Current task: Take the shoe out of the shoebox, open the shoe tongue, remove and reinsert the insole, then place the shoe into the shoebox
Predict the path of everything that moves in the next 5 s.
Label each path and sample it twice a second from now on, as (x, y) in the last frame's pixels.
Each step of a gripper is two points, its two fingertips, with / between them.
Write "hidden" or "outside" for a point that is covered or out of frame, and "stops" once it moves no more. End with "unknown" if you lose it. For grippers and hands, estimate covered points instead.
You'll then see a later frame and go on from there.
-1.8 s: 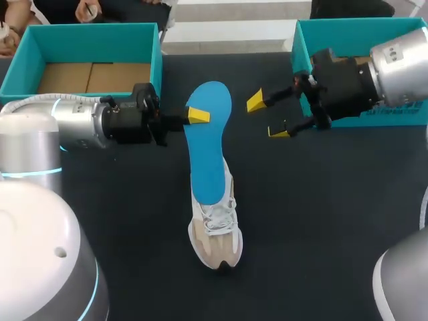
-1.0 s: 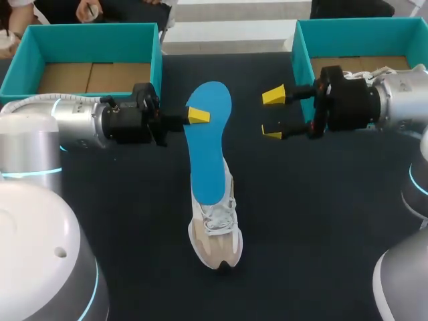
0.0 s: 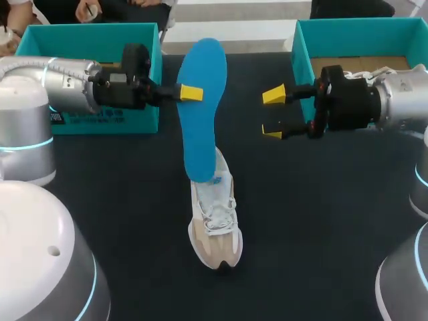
blue and black insole: (201, 107) (192, 82) (189, 78) (189, 80) (190, 90) (191, 101) (198, 108) (213, 108) (228, 107) (235, 106) (236, 105)
robot's left gripper: (203, 98)/(202, 97) (194, 83)/(194, 84) (191, 86)/(190, 88) (190, 87)/(190, 90) (191, 96)/(191, 98) (192, 114)/(192, 116) (198, 110)/(198, 112) (215, 114)/(215, 115) (232, 113)/(232, 115) (239, 110)/(239, 111) (239, 109)/(240, 111)
robot's right gripper: (263, 104)/(262, 131) (263, 104)/(262, 130) (262, 103)/(262, 130) (263, 104)/(262, 131) (262, 103)/(262, 130) (262, 103)/(262, 130) (260, 106)/(260, 132) (236, 110)/(236, 135) (230, 117)/(230, 128) stops

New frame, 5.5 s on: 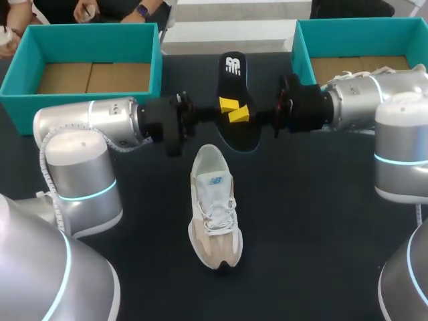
blue and black insole: (237, 104) (237, 102) (236, 91) (233, 87) (230, 82) (227, 78) (232, 91) (224, 103) (214, 112) (208, 122) (207, 137)
robot's left gripper: (238, 109)/(238, 110) (227, 93)/(228, 113) (193, 86)/(192, 125) (165, 108)/(162, 148) (165, 118)/(161, 156) (165, 118)/(161, 155) (162, 136)/(157, 171) (174, 151)/(168, 184) (180, 157)/(174, 189) (186, 154)/(182, 186) (187, 151)/(182, 184)
robot's right gripper: (229, 122)/(229, 123) (229, 117)/(229, 119) (228, 111)/(228, 112) (222, 106)/(222, 107) (220, 105)/(220, 106) (219, 105)/(219, 106) (227, 119)/(227, 118) (216, 131)/(216, 131) (205, 141)/(205, 140) (201, 149)/(201, 149) (200, 165)/(200, 164)

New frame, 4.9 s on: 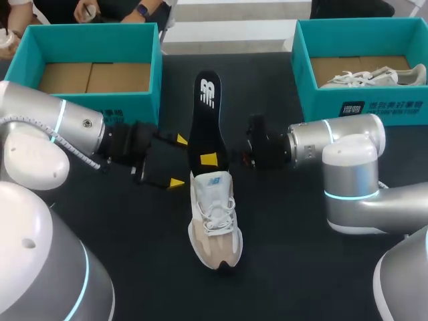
blue and black insole: (207, 134) (206, 146) (207, 149) (208, 149) (209, 151) (211, 157) (212, 164) (211, 173) (210, 184) (211, 188) (212, 189)
robot's right gripper: (201, 162)/(201, 162) (199, 175)/(199, 174) (200, 178)/(201, 177) (199, 172)/(199, 169) (203, 161)/(203, 161) (202, 181)/(202, 180) (202, 176)/(203, 175) (207, 168)/(207, 168) (203, 185)/(203, 186) (204, 176)/(204, 176) (207, 177)/(207, 177)

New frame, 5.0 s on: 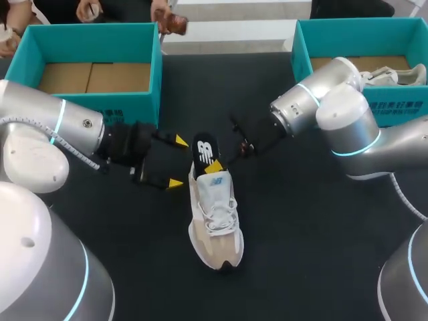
blue and black insole: (212, 189) (213, 196) (213, 200) (214, 207) (215, 209) (215, 207) (215, 209) (215, 210) (215, 208) stops
robot's right gripper: (207, 177)/(207, 177) (203, 190)/(204, 190) (205, 173)/(206, 174) (206, 185)/(207, 185) (204, 187)/(206, 189) (205, 179)/(208, 180) (209, 183)/(209, 183) (206, 188)/(207, 189) (201, 178)/(204, 180) (198, 167)/(201, 168) (200, 148)/(203, 149)

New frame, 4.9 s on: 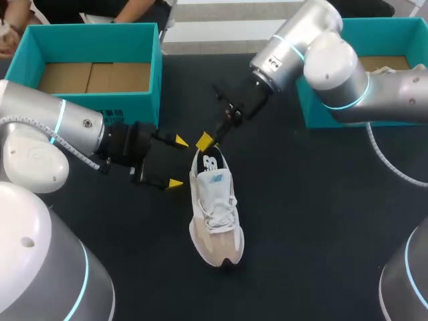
robot's left gripper: (185, 152)/(181, 185) (185, 152)/(181, 185) (185, 152)/(181, 185) (169, 130)/(158, 163) (135, 102)/(119, 133) (123, 100)/(104, 131) (124, 91)/(108, 123) stops
robot's right gripper: (199, 153)/(203, 154) (204, 124)/(208, 123) (226, 137)/(227, 137) (224, 142)/(224, 142) (225, 142)/(225, 142) (218, 149)/(218, 149) (212, 168)/(212, 168) (208, 177)/(208, 177) (209, 186)/(209, 186) (208, 179)/(208, 179) (210, 184)/(210, 184)

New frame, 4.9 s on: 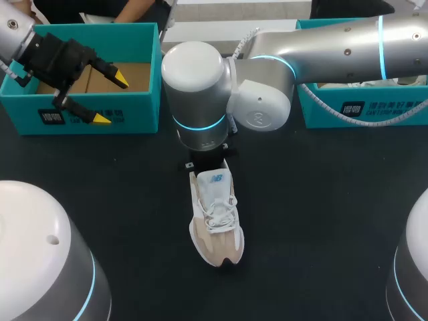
robot's right gripper: (210, 182)/(210, 182) (214, 174)/(214, 174) (210, 176)/(210, 176) (203, 184)/(203, 184) (212, 182)/(212, 182) (209, 189)/(223, 187) (192, 195)/(226, 189) (189, 192)/(224, 185) (188, 189)/(225, 182) (188, 192)/(224, 185) (205, 193)/(214, 191)

